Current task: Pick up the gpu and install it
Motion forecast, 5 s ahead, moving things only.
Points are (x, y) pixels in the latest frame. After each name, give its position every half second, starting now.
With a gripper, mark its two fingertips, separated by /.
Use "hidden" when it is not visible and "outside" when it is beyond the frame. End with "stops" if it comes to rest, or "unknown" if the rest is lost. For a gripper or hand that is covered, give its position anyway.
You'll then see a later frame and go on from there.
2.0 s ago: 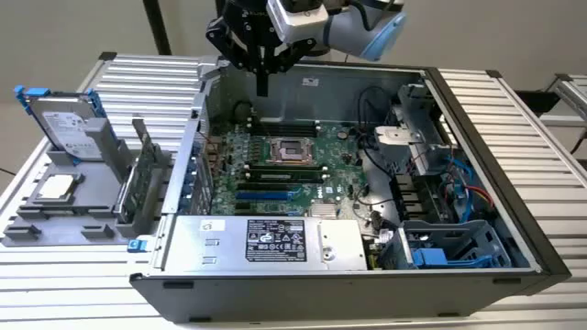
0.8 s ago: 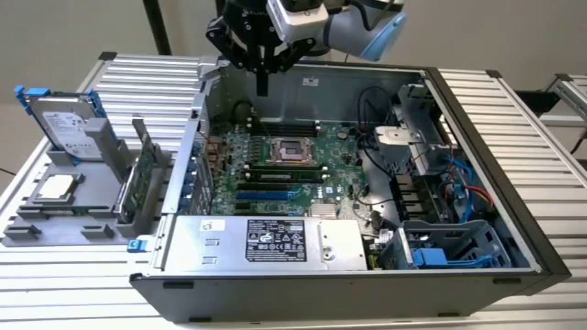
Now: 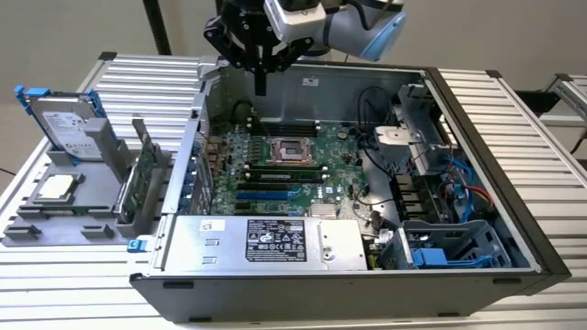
gripper: (263, 93)/(263, 93) (261, 93)/(261, 93) (258, 93)/(258, 93) (257, 93)/(257, 93) (257, 93)/(257, 93) (255, 93)/(255, 93) (254, 93)/(254, 93) (251, 93)/(251, 93) (248, 93)/(248, 93) (245, 93)/(245, 93) (241, 93)/(241, 93)

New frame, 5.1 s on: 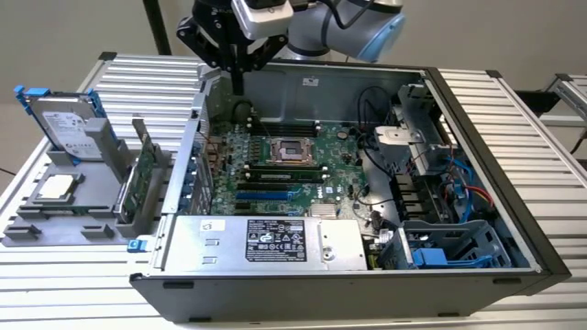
gripper: (241, 93)/(241, 93) (238, 93)/(238, 93) (234, 92)/(234, 92) (230, 92)/(230, 92) (227, 92)/(227, 92) (224, 92)/(224, 92) (220, 92)/(220, 92) (217, 92)/(217, 92) (213, 92)/(213, 92) (209, 92)/(209, 92) (206, 92)/(206, 92)

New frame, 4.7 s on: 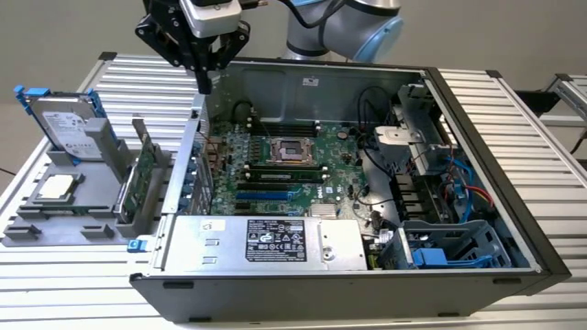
gripper: (208, 92)/(208, 92) (205, 92)/(205, 92) (201, 92)/(201, 92) (198, 91)/(198, 91) (195, 91)/(195, 91) (191, 91)/(191, 91) (188, 91)/(188, 91) (184, 91)/(184, 91) (180, 91)/(180, 91) (176, 91)/(176, 91) (172, 91)/(172, 91)

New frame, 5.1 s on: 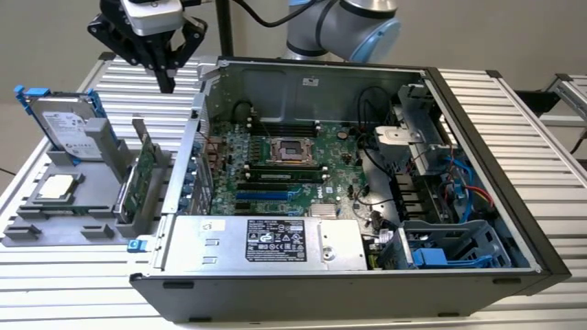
gripper: (171, 91)/(171, 91) (166, 91)/(166, 91) (162, 91)/(162, 91) (158, 90)/(158, 90) (153, 90)/(153, 90) (149, 90)/(149, 90) (145, 90)/(145, 90) (141, 90)/(141, 90) (136, 90)/(136, 90) (131, 90)/(131, 90) (126, 90)/(126, 90)

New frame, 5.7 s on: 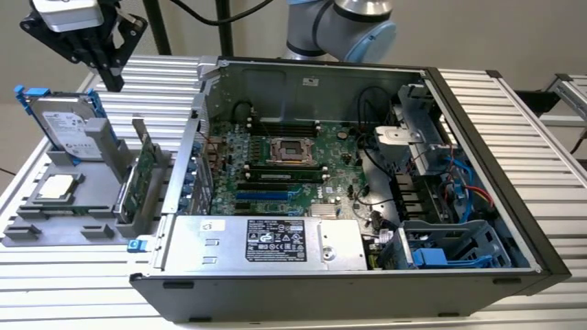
gripper: (119, 89)/(119, 89) (118, 89)/(118, 89) (117, 89)/(117, 89) (116, 90)/(116, 90) (115, 90)/(115, 90) (114, 90)/(114, 90) (112, 91)/(112, 91) (110, 91)/(110, 91) (109, 91)/(109, 91) stops

